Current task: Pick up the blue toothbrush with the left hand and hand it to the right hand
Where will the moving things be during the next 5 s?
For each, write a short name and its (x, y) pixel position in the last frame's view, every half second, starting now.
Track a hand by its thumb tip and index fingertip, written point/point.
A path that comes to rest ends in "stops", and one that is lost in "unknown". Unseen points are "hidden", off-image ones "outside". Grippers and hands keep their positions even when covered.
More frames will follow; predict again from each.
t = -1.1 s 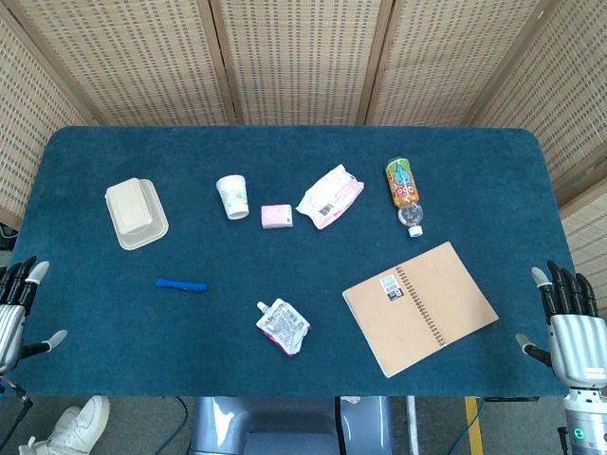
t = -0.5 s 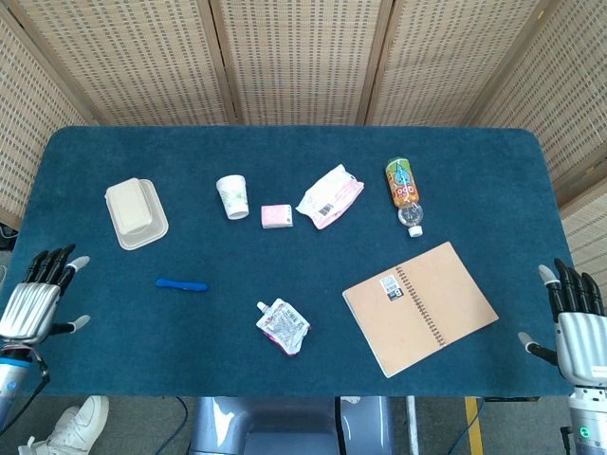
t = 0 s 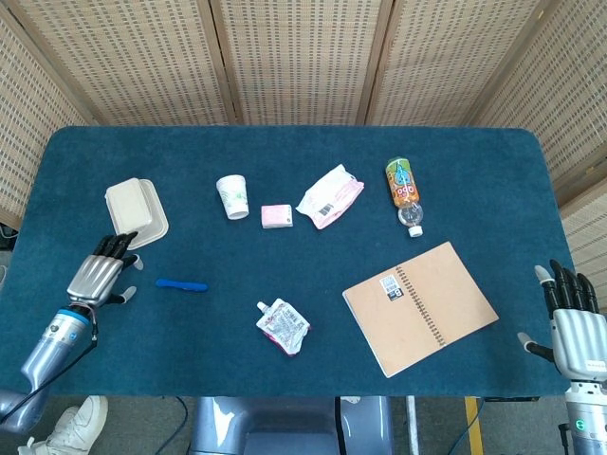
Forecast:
blue toothbrush: (182, 284) (182, 284) (182, 284) (182, 284) (183, 283) (185, 277) (234, 270) (300, 265) (342, 270) (354, 271) (357, 272)
left robot hand: (135, 288)/(141, 267) (160, 289)/(165, 274) (169, 288)/(173, 277) (170, 287)/(173, 280) (171, 286)/(174, 278) (174, 279)/(175, 272) (221, 273)/(224, 266) (287, 268)/(290, 261) (329, 273)/(331, 266) (340, 275)/(343, 268) (343, 275)/(346, 268)
right robot hand: (519, 334)/(537, 266) (520, 334)/(537, 266) (521, 334)/(539, 266) (522, 334)/(540, 265) (522, 334)/(541, 266) (521, 334)/(539, 266) (495, 321)/(507, 260) (450, 298)/(451, 255) (405, 290)/(404, 257) (384, 286)/(384, 260) (374, 282)/(377, 262)

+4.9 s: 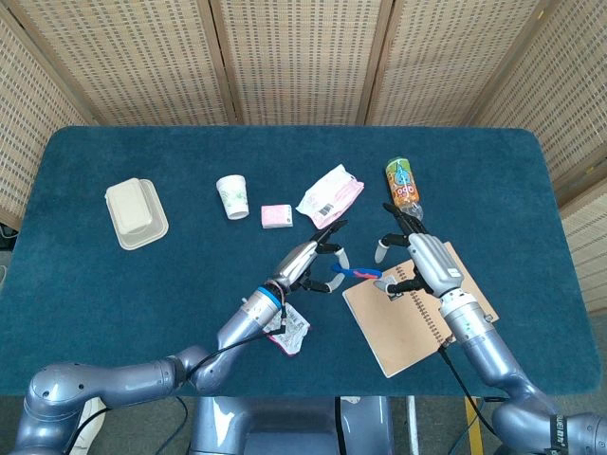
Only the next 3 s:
blue toothbrush: (357, 272) (358, 272) (359, 272) (360, 272) (362, 268) (381, 257) (410, 247)
left robot hand: (342, 275)/(346, 268) (344, 275)/(347, 268) (345, 275)/(348, 268) (344, 273)/(348, 266) (336, 267)/(339, 263) (291, 248)/(295, 245) (245, 229)/(249, 227)
right robot hand: (375, 282)/(377, 262) (373, 280)/(377, 265) (372, 280)/(376, 268) (372, 280)/(377, 271) (376, 276)/(381, 268) (395, 266)/(402, 261) (416, 262)/(424, 258)

